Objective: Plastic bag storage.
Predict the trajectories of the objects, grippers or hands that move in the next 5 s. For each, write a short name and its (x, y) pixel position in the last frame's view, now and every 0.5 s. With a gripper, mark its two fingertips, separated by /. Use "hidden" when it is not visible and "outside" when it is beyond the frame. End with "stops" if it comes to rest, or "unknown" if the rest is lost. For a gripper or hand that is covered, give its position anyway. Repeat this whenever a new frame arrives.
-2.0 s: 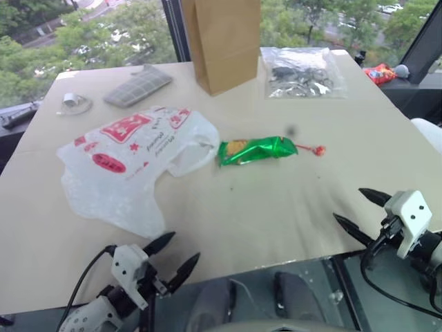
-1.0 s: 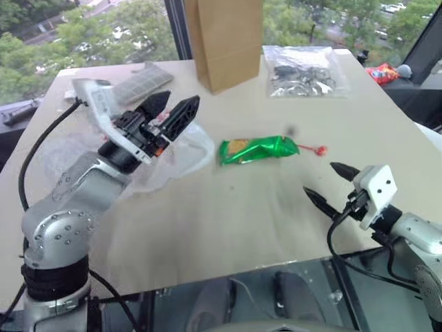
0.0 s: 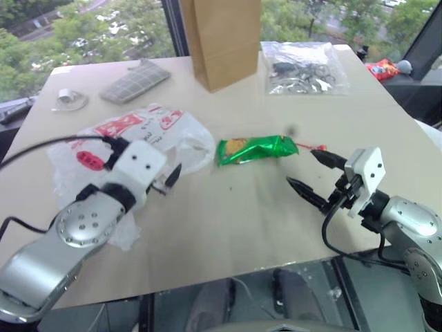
white plastic bag with red print: (126, 162) (131, 161) (128, 158) (128, 157) (130, 154) (137, 146) (138, 140) (138, 131) (146, 135) (157, 140) (158, 165)
green chip packet: (256, 149) (259, 149) (255, 149) (246, 146) (236, 147) (220, 147) (195, 155) (200, 144) (219, 131) (219, 129) (222, 130)
left gripper: (149, 154)/(182, 163) (140, 147)/(159, 158) (140, 136)/(147, 141) (140, 131)/(144, 134) (140, 123)/(144, 125) (145, 108)/(149, 110) (172, 110)/(176, 113) (191, 126)/(193, 129) (190, 117)/(193, 120) (197, 111)/(199, 113) (185, 155)/(188, 158)
right gripper: (286, 177)/(310, 151) (280, 180)/(303, 151) (272, 173)/(282, 141) (268, 143)/(272, 131) (264, 135)/(266, 129) (260, 124)/(262, 117) (228, 126)/(230, 119) (224, 122)/(227, 116) (242, 111)/(245, 105) (241, 110)/(244, 104) (247, 112)/(250, 106)

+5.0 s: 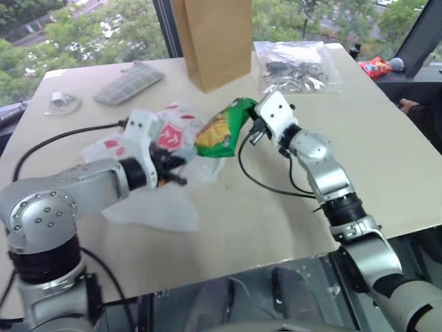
white plastic bag with red print: (157, 167) (163, 165) (179, 159) (177, 150) (185, 148) (212, 115) (222, 120) (233, 137) (227, 143) (218, 137) (222, 136)
green chip packet: (222, 130) (224, 115) (233, 117) (228, 146) (229, 173) (242, 127) (232, 133) (220, 143) (211, 147) stops
left gripper: (184, 159)/(187, 162) (180, 105)/(182, 107) (184, 117)/(186, 120) (184, 105)/(186, 108) (183, 107)/(186, 110) (198, 111)/(201, 113) (219, 110)/(221, 113) (248, 106)/(251, 108) (234, 103)/(237, 105) (213, 96)/(215, 100) (205, 93)/(207, 98)
right gripper: (248, 112)/(251, 107) (256, 101)/(259, 96) (269, 101)/(272, 95) (276, 124)/(279, 119) (253, 147)/(255, 140) (271, 114)/(274, 109) (255, 120)/(258, 115) (232, 130)/(237, 125) (225, 129)/(235, 120) (231, 127)/(256, 101) (283, 129)/(306, 101)

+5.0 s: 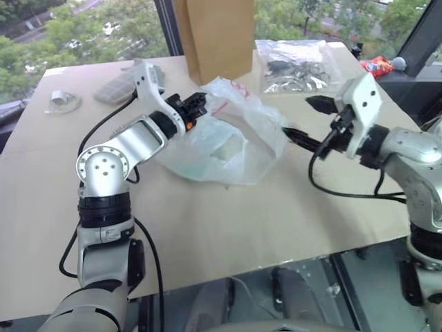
white plastic bag with red print: (222, 136) (223, 136) (222, 133) (219, 138) (215, 144) (216, 144) (214, 142) (212, 141) (212, 134) (223, 107) (234, 80)
green chip packet: (208, 147) (209, 147) (209, 145) (207, 147) (205, 149) (206, 149) (205, 150) (205, 150) (207, 147) (219, 134) (231, 121)
red lollipop: hidden (309, 146) (308, 147) (282, 155) (232, 126) (214, 129) hidden hidden hidden hidden hidden
left gripper: (204, 93)/(207, 98) (206, 91)/(209, 94) (202, 89)/(205, 92) (212, 94)/(214, 97) (221, 103)/(224, 105) (206, 104)/(209, 107) (200, 125)/(204, 131) (193, 145)/(199, 156) (195, 162)/(201, 177) (173, 95)/(178, 103) (152, 27)/(156, 29)
right gripper: (281, 128)/(305, 99) (303, 150)/(323, 133) (308, 151)/(316, 143) (280, 159)/(286, 148) (232, 130)/(243, 119) (219, 130)/(240, 110) (238, 128)/(252, 114) (257, 126)/(264, 119) (274, 116)/(276, 112) (298, 67)/(302, 66) (323, 19)/(327, 19)

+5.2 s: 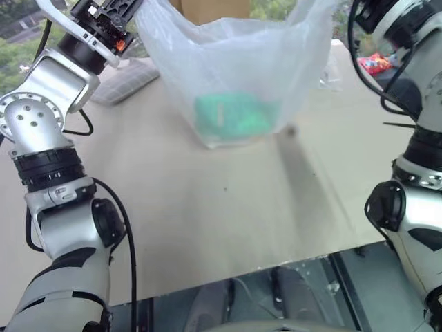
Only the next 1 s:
white plastic bag with red print: (238, 69) (266, 120) (270, 160)
green chip packet: (236, 116) (257, 149) (262, 170)
left gripper: (143, 0)/(147, 0) (205, 95)/(209, 98) (201, 147)/(220, 155)
right gripper: (333, 0)/(337, 0) (330, 108)/(334, 105) (316, 178)/(335, 166)

